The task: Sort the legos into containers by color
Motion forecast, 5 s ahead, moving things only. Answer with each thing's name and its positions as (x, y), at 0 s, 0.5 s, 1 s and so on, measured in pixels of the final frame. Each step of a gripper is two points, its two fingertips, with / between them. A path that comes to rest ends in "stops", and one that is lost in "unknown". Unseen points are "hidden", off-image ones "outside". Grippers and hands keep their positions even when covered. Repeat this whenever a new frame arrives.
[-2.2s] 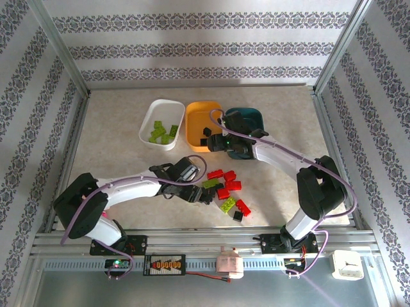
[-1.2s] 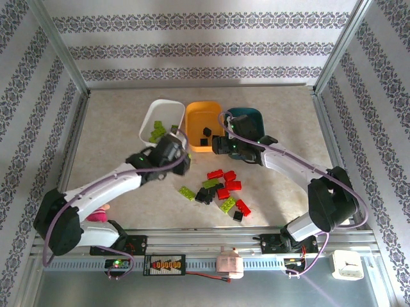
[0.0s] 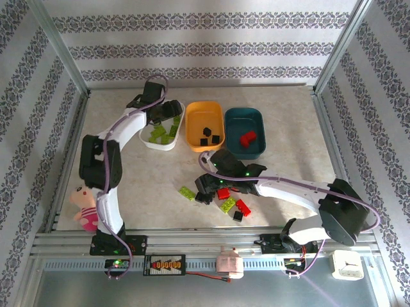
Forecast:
lime green lego brick: (187, 193) (187, 193) (187, 193) hidden (171, 135) (167, 137) stops
robot's left gripper: (164, 115)/(178, 110) (145, 124)/(164, 118) (135, 148)/(153, 143) (131, 150)/(150, 144) (134, 160)/(152, 153) (141, 164)/(158, 157) (176, 184)/(191, 186) (189, 193)/(202, 198) (191, 196)/(204, 203) (195, 196)/(201, 199) (189, 158)/(195, 159)
robot's right gripper: (198, 183)/(211, 176) (180, 189)/(191, 180) (182, 199)/(190, 190) (183, 188)/(186, 185) (167, 133)/(171, 132) (158, 126)/(170, 123) (186, 137)/(199, 134) (210, 147)/(224, 146) (215, 146)/(229, 145) (219, 146)/(232, 145) (222, 151)/(235, 151)

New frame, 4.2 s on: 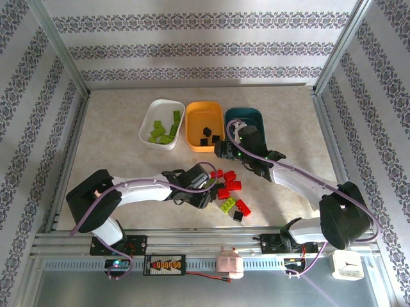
rounded red lego brick: (229, 176) (229, 176) (229, 176) (229, 176) hidden hidden hidden hidden (237, 132) stops
robot's left gripper: (195, 196)/(205, 201) (192, 190)/(197, 193) (198, 134)/(204, 135) (199, 127)/(212, 127) (183, 141)/(202, 140) (168, 158)/(186, 156) (160, 169)/(179, 167) (160, 172)/(178, 169) stops
robot's right gripper: (217, 145)/(231, 145) (220, 146)/(233, 145) (223, 156)/(236, 156) (225, 169)/(238, 168) (224, 176)/(237, 174) (226, 176)/(235, 175) (229, 153)/(237, 152) (234, 121)/(242, 122) (232, 123)/(245, 125) (220, 154)/(235, 152) (205, 176)/(222, 171)

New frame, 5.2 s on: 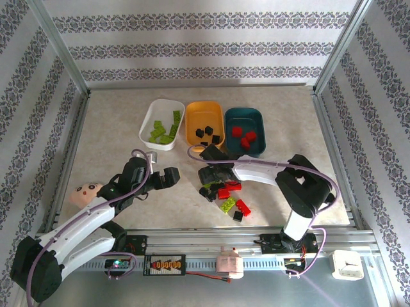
robot's left gripper: (160, 176)/(178, 173) (159, 176)/(178, 173) (159, 176)/(178, 173) (161, 178)/(179, 175) (165, 175)/(182, 173) (193, 182)/(206, 187) (196, 187)/(209, 194) (198, 190)/(203, 193) (195, 140)/(201, 140) (196, 128)/(206, 129) (182, 129)/(202, 129)
robot's right gripper: (205, 176)/(221, 171) (207, 166)/(220, 162) (233, 121)/(245, 122) (235, 118)/(250, 120) (236, 123)/(252, 126) (234, 155)/(251, 156) (236, 155)/(253, 156) (237, 154)/(253, 156) (235, 162)/(252, 163) (229, 179)/(243, 177) (212, 196)/(223, 190)

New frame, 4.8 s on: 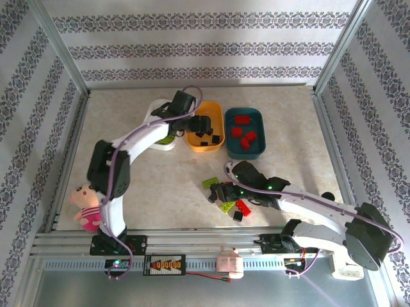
black lego brick: (213, 198) hidden hidden hidden hidden hidden (214, 141) hidden (215, 141) stops
robot's left gripper: (192, 125)/(207, 126) (163, 154)/(183, 154) (146, 161)/(167, 161) (145, 162)/(167, 161) (145, 163)/(166, 162) (145, 166)/(166, 165) (150, 170)/(171, 169) (160, 172)/(178, 172) (169, 174)/(187, 174) (166, 176)/(185, 176) (165, 175)/(184, 175)
robot's right gripper: (219, 192)/(231, 187) (204, 197)/(215, 190) (203, 203)/(212, 196) (202, 205)/(213, 195) (203, 204)/(210, 198) (202, 175)/(207, 172) (203, 132)/(209, 131) (203, 132)/(218, 130) (223, 176)/(237, 173) (219, 195)/(232, 191) (221, 195)/(231, 192)

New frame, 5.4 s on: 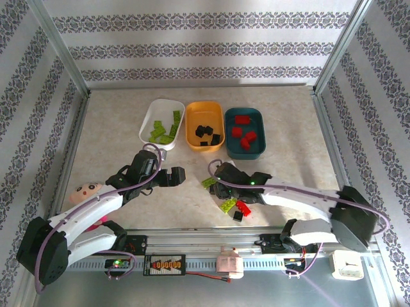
black lego brick: (213, 189) (213, 189) (213, 189) (213, 189) hidden hidden hidden hidden (208, 120) stops
robot's left gripper: (165, 175)/(184, 174) (165, 175)/(184, 174) (170, 178)/(187, 178) (200, 182)/(213, 187) (208, 187)/(215, 191) (206, 181)/(210, 183) (199, 127)/(203, 127) (205, 120)/(217, 120) (184, 132)/(203, 131) (163, 162)/(182, 161) (156, 166)/(176, 164)
robot's right gripper: (219, 189)/(227, 186) (238, 143)/(246, 143) (236, 135)/(248, 136) (237, 137)/(253, 139) (240, 141)/(256, 143) (241, 147)/(257, 149) (232, 173)/(248, 171) (227, 188)/(242, 184) (218, 183)/(233, 180) (210, 185)/(222, 181) (203, 190)/(218, 183)

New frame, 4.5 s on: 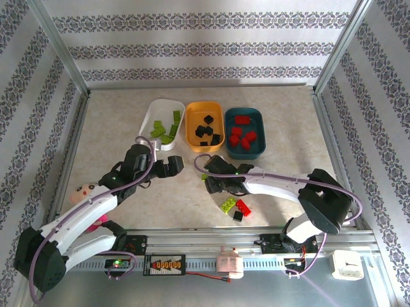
robot's left gripper: (163, 162)/(182, 161) (156, 166)/(176, 164) (153, 168)/(173, 166) (153, 174)/(172, 171) (155, 176)/(174, 173) (156, 176)/(175, 173) (157, 177)/(175, 175) (157, 177)/(175, 175) (159, 179)/(177, 176) (168, 174)/(187, 172) (192, 169)/(211, 172)
robot's right gripper: (210, 185)/(222, 181) (203, 190)/(218, 183) (206, 190)/(212, 187) (204, 136)/(210, 135) (202, 131)/(216, 130) (213, 153)/(229, 151) (222, 187)/(239, 181) (226, 185)/(237, 181) (232, 170)/(236, 169) (243, 137)/(248, 137) (236, 134)/(253, 136)

